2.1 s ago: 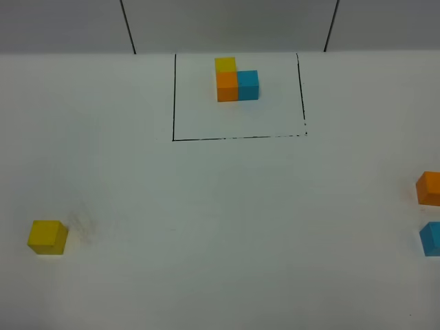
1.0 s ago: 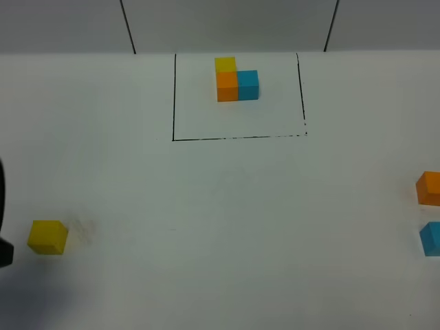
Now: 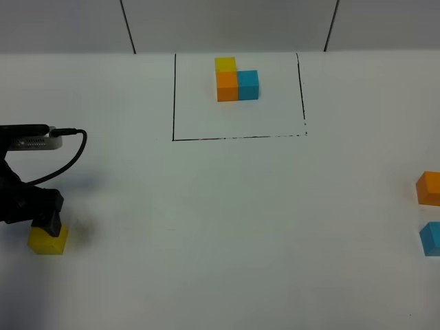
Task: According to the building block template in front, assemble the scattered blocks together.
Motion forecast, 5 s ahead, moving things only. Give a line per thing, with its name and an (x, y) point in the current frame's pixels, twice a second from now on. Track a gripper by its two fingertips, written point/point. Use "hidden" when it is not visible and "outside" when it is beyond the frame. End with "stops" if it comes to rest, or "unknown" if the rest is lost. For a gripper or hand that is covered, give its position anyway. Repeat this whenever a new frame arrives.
yellow block: (48, 237) (48, 237) (48, 237) (49, 233) (48, 227) hidden (209, 143) (236, 147) (236, 151) stops
left gripper: (56, 236)/(33, 226) (56, 238)/(34, 229) (57, 241)/(34, 233) (60, 241)/(37, 234) (59, 241)/(30, 235) (132, 188)/(107, 177) (209, 164)/(201, 143) (230, 168)/(230, 142) (229, 172)/(230, 146) stops

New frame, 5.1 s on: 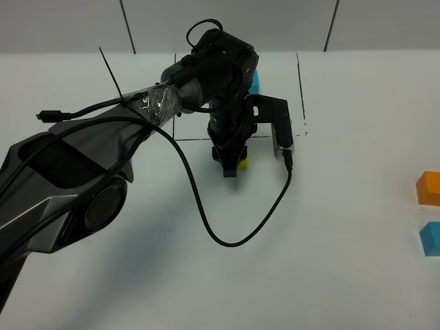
left gripper: (230, 175)/(230, 148) (231, 174)/(230, 143) (229, 124)/(219, 109) (138, 143)/(127, 121) (57, 162)/(38, 137) outside outside outside outside outside outside

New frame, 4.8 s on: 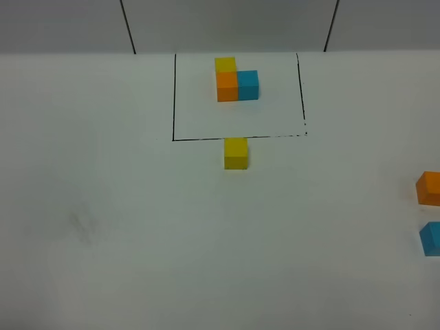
orange block: (432, 188) (432, 188) (432, 188) (432, 188) (432, 188) (432, 188) (432, 188) (432, 188) (385, 183) (329, 181) (267, 183)
right gripper: outside outside outside outside (435, 182)/(439, 182) (423, 193)/(439, 191) (410, 192)/(439, 191) (414, 198)/(439, 194) (369, 194)/(400, 191) (315, 192)/(347, 190) (253, 195)/(284, 193)

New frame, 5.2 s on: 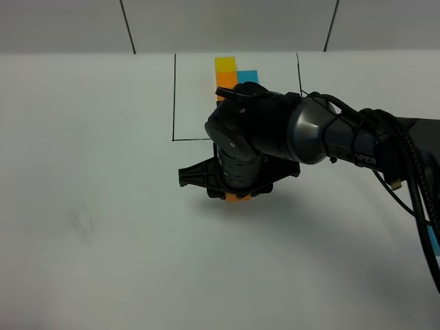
orange block: (238, 184) (236, 183) (235, 181) (235, 178) (236, 175) stops
right gripper: (223, 196)/(254, 195) (221, 195)/(251, 193) (220, 193)/(250, 191) (221, 189)/(250, 187) (222, 187)/(251, 185) (222, 185)/(250, 183) (223, 185)/(251, 182) (223, 186)/(253, 183) (221, 189)/(256, 184) (209, 188)/(264, 181) (284, 193)/(330, 187)

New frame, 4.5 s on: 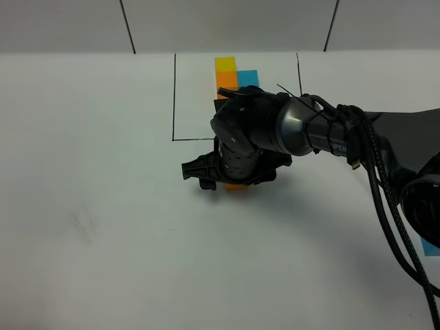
blue block: (435, 239) (435, 239) (435, 239) (435, 239) (435, 239) (435, 239) (430, 228) (418, 207) (368, 184) (300, 170) (272, 170)
right gripper: (209, 188)/(265, 181) (287, 193)/(333, 187) (365, 199)/(402, 194) (422, 213)/(439, 210) (429, 235)/(439, 232) (416, 247)/(439, 243) (413, 247)/(435, 234) (411, 236)/(426, 209) (381, 215)/(376, 185) (327, 195)/(307, 173) (296, 192)/(279, 174)

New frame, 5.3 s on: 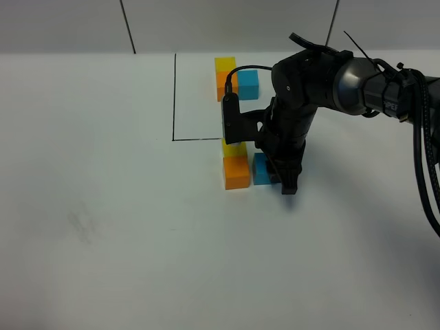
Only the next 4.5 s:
blue block: (265, 168) (262, 169) (259, 173) (258, 175) stops
right gripper: (289, 192)/(273, 175) (286, 194)/(270, 176) (281, 196)/(266, 179) (278, 197)/(265, 181) (280, 194)/(264, 183) (282, 188)/(264, 185) outside outside outside outside

